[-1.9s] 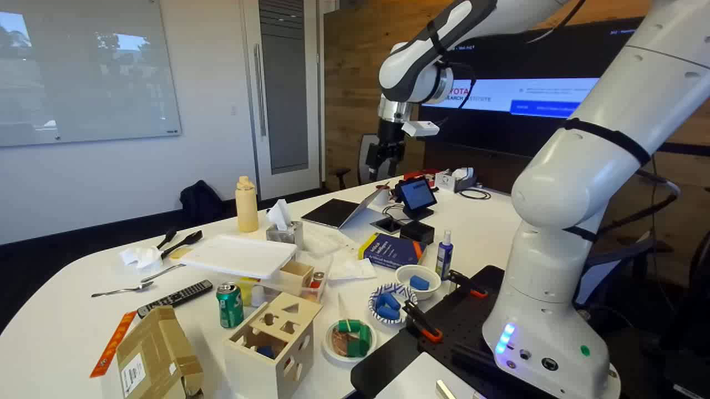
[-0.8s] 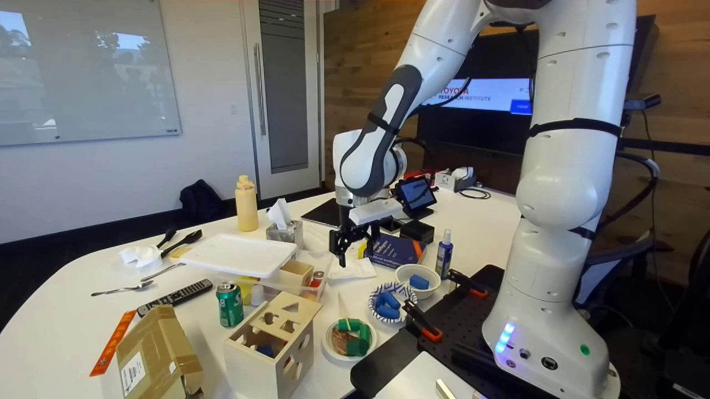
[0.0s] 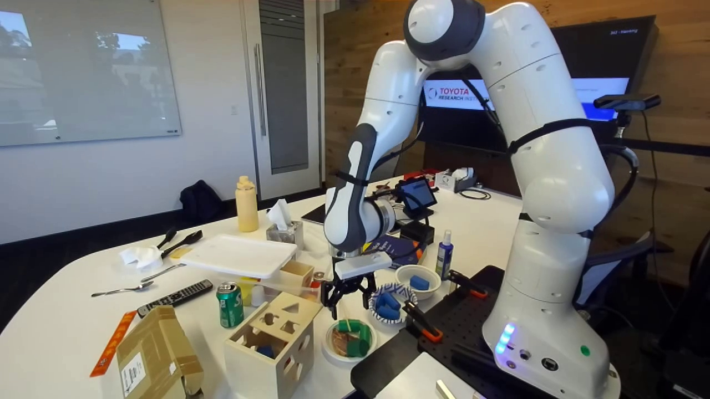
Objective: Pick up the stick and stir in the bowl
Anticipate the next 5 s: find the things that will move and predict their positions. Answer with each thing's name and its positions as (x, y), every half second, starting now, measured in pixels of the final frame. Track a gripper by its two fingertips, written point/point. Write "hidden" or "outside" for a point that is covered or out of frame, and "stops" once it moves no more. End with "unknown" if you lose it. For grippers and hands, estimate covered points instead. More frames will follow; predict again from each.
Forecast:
thin wooden stick: (344, 313) (344, 313) (344, 313) (345, 313) (347, 314) (347, 314) (346, 315) (347, 318) (347, 311) (348, 292) (357, 277)
wooden shape sorter box: (272, 352) (266, 352) (262, 353) (257, 356) stops
gripper: (364, 307)/(336, 316) (362, 314)/(334, 323) (361, 323)/(338, 329) (356, 326)/(350, 328) (354, 321)/(353, 321) (360, 316)/(343, 323) (363, 324)/(342, 332) (352, 323)/(347, 324) (348, 322)/(346, 323) (348, 292)/(346, 293) (359, 275)/(356, 276)

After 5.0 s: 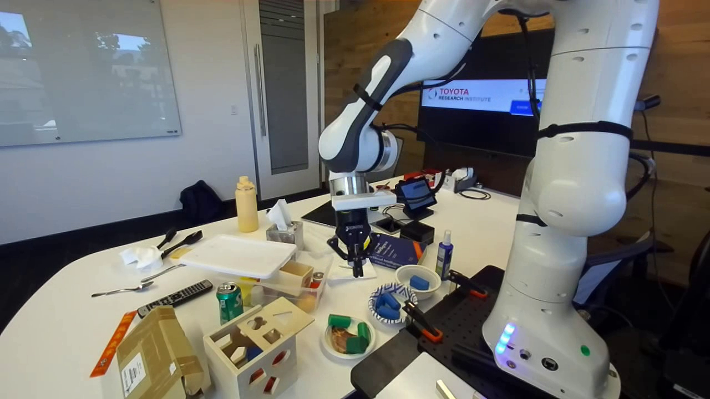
thin wooden stick: (357, 277) (390, 298) (397, 305) (390, 306) (378, 309) (370, 310) (362, 321) (362, 324) (364, 325) (366, 327) (372, 317)
gripper: (359, 275)/(356, 276) (392, 298)/(389, 298) (400, 305)/(398, 305) (395, 305)/(393, 305) (379, 303)/(377, 302) (372, 310)/(370, 309) (363, 321)/(360, 320) (365, 325)/(363, 324) (370, 328)/(368, 327) (370, 326)/(367, 325) (374, 319)/(371, 318)

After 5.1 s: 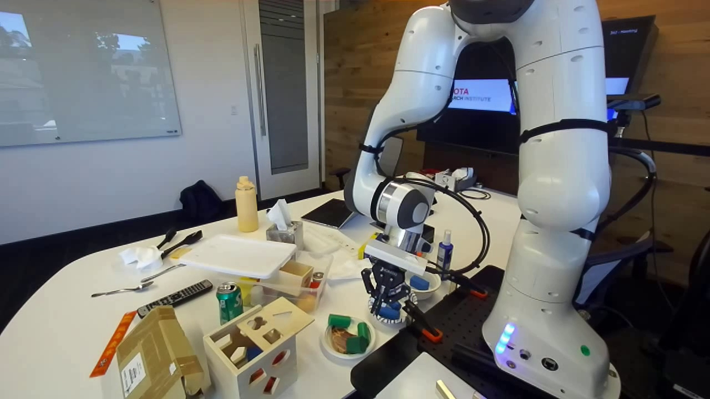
thin wooden stick: (375, 314) (378, 311) (374, 308) (369, 306) (367, 301) (375, 289) (381, 281) (384, 282) (386, 288) stops
gripper: (378, 313)/(375, 312) (383, 306)/(381, 305) (374, 303)/(372, 302) (366, 295)/(364, 293) (363, 299)/(360, 298) (373, 282)/(371, 281) (379, 268)/(377, 267) (383, 270)/(381, 269) (382, 278)/(380, 276) (389, 281)/(387, 279) (385, 275)/(384, 274)

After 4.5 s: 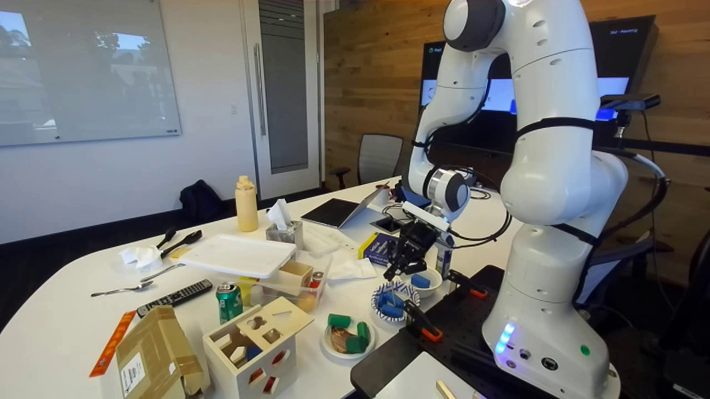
blue patterned paper bowl: (395, 301) (396, 301) (397, 300) (401, 297) (414, 290) (409, 292) (397, 299) (390, 302) stops
white bowl with blue block: (419, 280) (420, 280) (421, 280) (425, 277) (435, 271) stops

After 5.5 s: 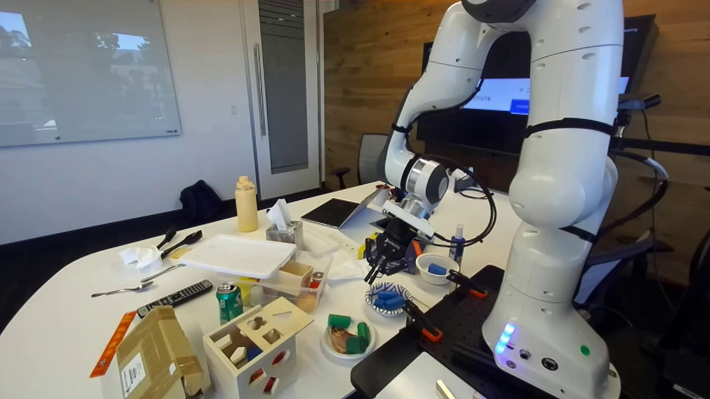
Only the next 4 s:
thin wooden stick: (375, 292) (374, 304) (368, 310) (362, 311) (355, 311) (350, 313) (350, 320) (351, 325) (351, 327)
blue patterned paper bowl: (388, 299) (388, 299) (380, 298) (377, 297) (374, 296) stops
gripper: (370, 284)/(368, 283) (374, 302)/(372, 301) (371, 310)/(368, 309) (363, 312)/(361, 311) (356, 310)/(354, 309) (352, 310)/(350, 310) (350, 317)/(348, 317) (352, 324)/(350, 323) (361, 328)/(345, 325)

